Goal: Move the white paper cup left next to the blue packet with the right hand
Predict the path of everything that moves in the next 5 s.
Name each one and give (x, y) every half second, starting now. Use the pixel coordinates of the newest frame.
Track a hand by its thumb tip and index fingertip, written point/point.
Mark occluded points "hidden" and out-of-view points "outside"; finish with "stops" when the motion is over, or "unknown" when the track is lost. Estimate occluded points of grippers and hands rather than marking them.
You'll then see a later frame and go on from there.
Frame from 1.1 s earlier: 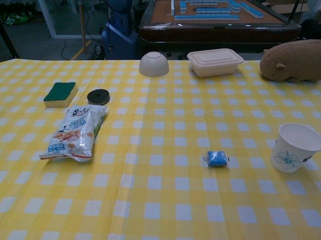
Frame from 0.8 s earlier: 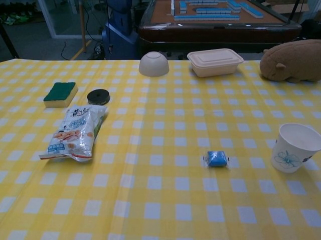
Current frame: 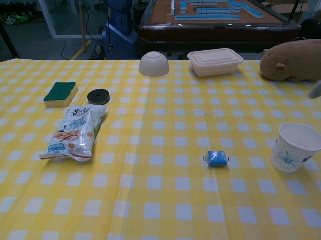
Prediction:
white paper cup with flower print: (294, 148) (294, 148) (294, 148) (294, 148) (293, 134) (281, 115) (259, 114) (253, 119) (260, 121) (257, 117) (254, 115)
right robot hand: (320, 136)/(309, 97) (320, 151)/(279, 111) (307, 161)/(265, 124) (302, 158)/(278, 134) (300, 143)/(287, 119) (291, 120)/(284, 98) (270, 117)/(262, 98) (263, 118)/(249, 96) (274, 115)/(251, 79) (277, 120)/(254, 93) (263, 122)/(240, 99)

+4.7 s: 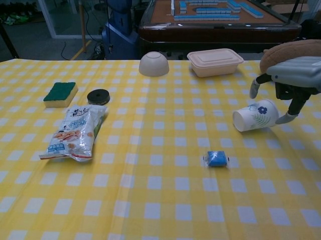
white paper cup with flower print: (256, 116) (253, 114) (252, 113) (246, 110) (230, 106) (219, 121) (213, 140) (208, 148) (209, 151) (217, 151) (219, 151)
right robot hand: (276, 122)/(252, 97) (254, 121)/(231, 100) (246, 124)/(231, 107) (238, 122)/(226, 104) (223, 113)/(211, 92) (220, 124)/(203, 100) (216, 141)/(197, 118) (210, 149)/(192, 128) (215, 153)/(186, 123) (235, 154)/(199, 115) (252, 147)/(223, 112)

